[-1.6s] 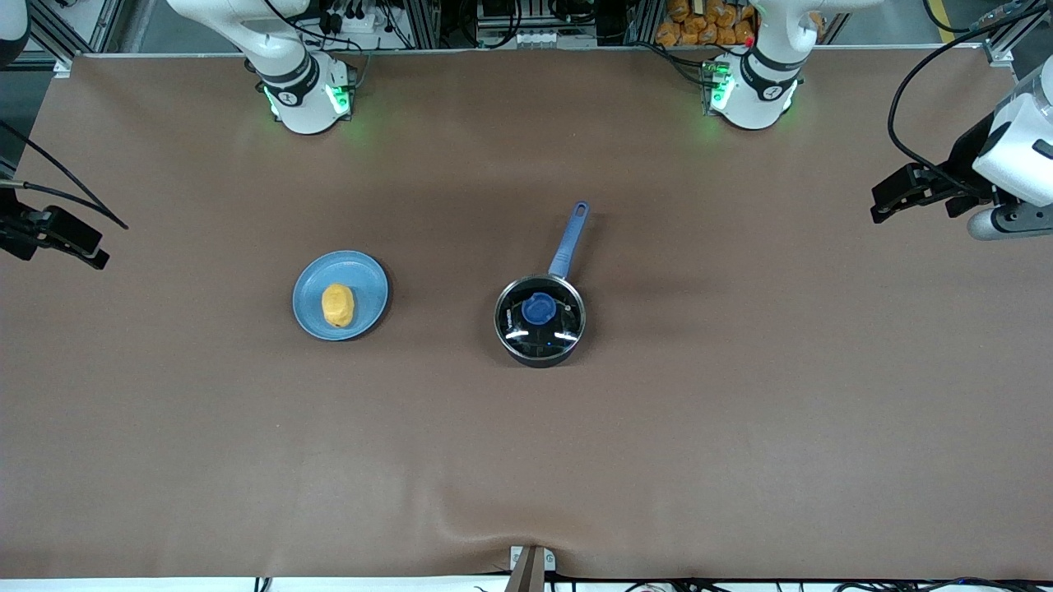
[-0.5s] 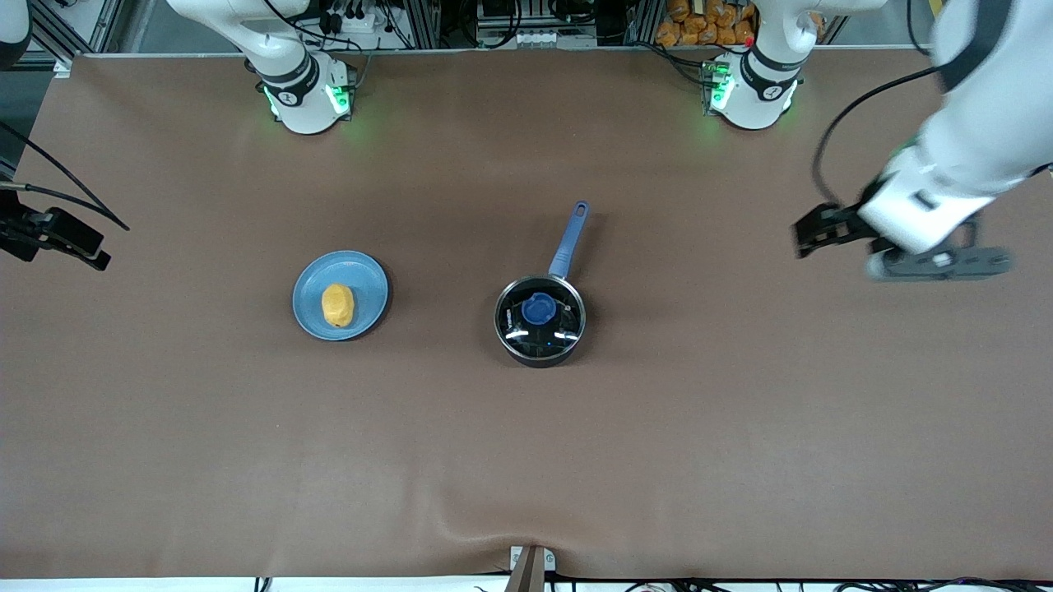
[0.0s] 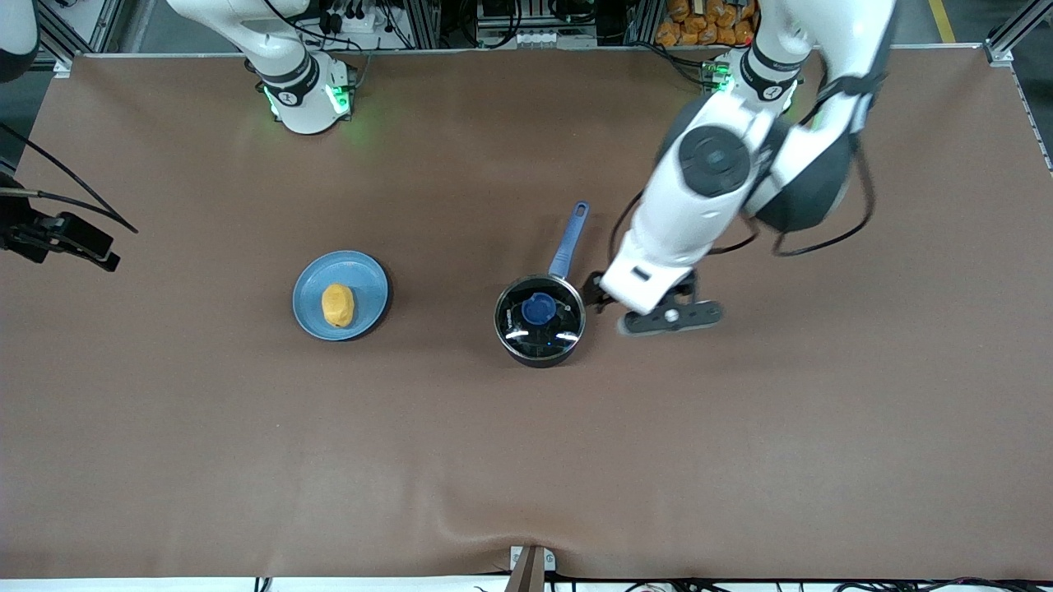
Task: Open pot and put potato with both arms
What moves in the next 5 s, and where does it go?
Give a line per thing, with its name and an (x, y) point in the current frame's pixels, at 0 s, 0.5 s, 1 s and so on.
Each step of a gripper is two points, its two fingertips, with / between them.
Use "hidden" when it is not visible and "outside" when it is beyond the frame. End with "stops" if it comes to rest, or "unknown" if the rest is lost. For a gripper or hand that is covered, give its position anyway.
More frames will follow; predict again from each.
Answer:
glass lid with blue knob: (540, 319) (540, 319) (540, 319) (540, 319) (540, 319) (540, 319) (557, 327) (642, 345) (742, 350) (788, 352) (777, 349)
yellow potato: (337, 304) (337, 304) (337, 304) (337, 304) (337, 304) (337, 304) (337, 304) (337, 304) (339, 306) (327, 308) (308, 309)
robot's left gripper: (601, 307)/(657, 300) (532, 323)/(578, 303) (517, 316)/(553, 286) (519, 319)/(554, 289) (521, 319)/(555, 291) (525, 319)/(549, 298) (532, 322)/(558, 300) (622, 345)/(652, 324) (728, 351)/(761, 335) (778, 352)/(808, 337) (767, 348)/(794, 336)
robot's right gripper: (47, 257)/(113, 265) (79, 287)/(141, 295) (148, 311)/(207, 313) (229, 308)/(277, 309) (276, 299)/(320, 300) (301, 308)/(342, 309) (308, 308)/(348, 309) (322, 309)/(360, 311) (329, 311)/(354, 312) (317, 312)/(344, 313) (303, 315)/(333, 313)

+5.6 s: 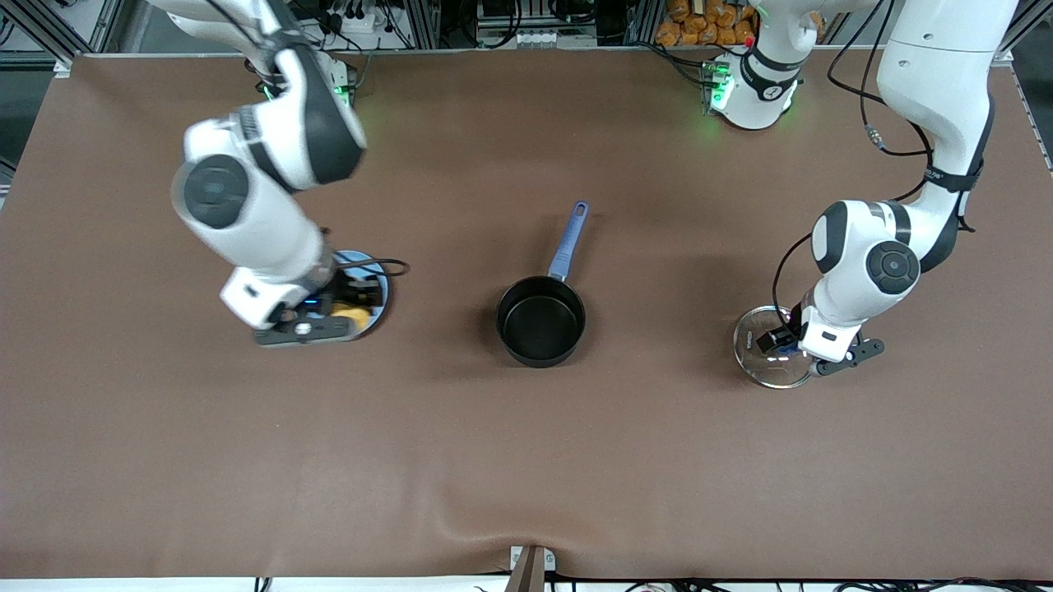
yellow potato: (350, 309) (459, 308) (511, 314) (533, 320) stops
robot's left gripper: (766, 349)/(800, 335) (804, 341)/(849, 322) (853, 292)/(913, 274) (889, 256)/(954, 240) (904, 227)/(968, 210) (901, 225)/(966, 211) (901, 228)/(966, 214) stops
robot's right gripper: (338, 315)/(373, 311) (437, 317)/(470, 315) (493, 331)/(524, 328) (512, 328)/(542, 325) (523, 328)/(551, 325) (525, 331)/(553, 328) (527, 329)/(555, 326) (522, 330)/(565, 326) (489, 321)/(539, 318) (359, 277)/(419, 281) (161, 238)/(221, 254)

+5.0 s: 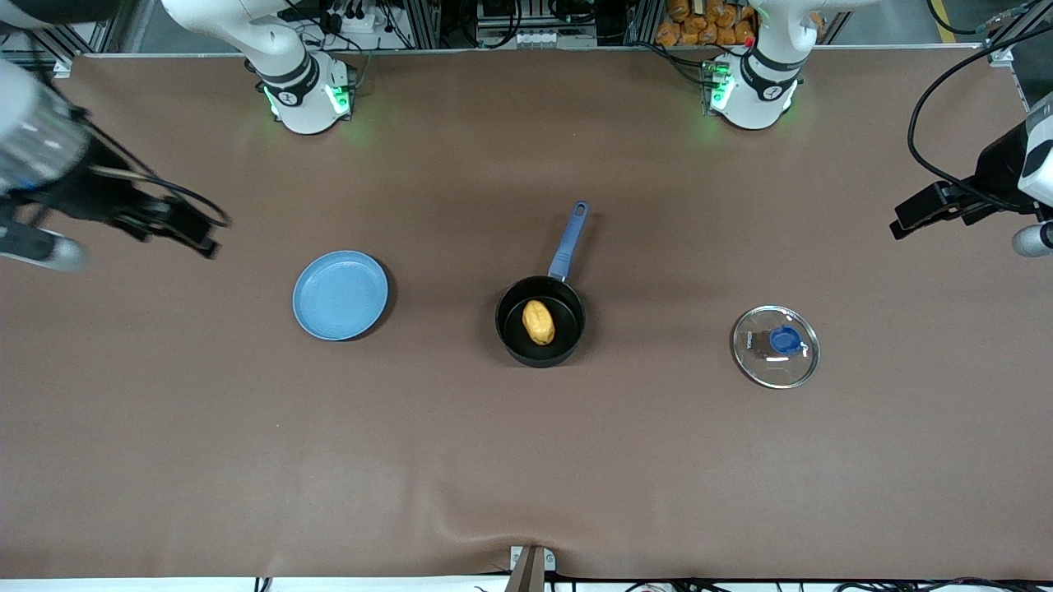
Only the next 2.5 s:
robot's right gripper: (151, 237)/(212, 252) outside/(64, 222) (29, 219)/(95, 222) (35, 220)/(101, 223) (23, 219)/(88, 223) (12, 220)/(79, 225)

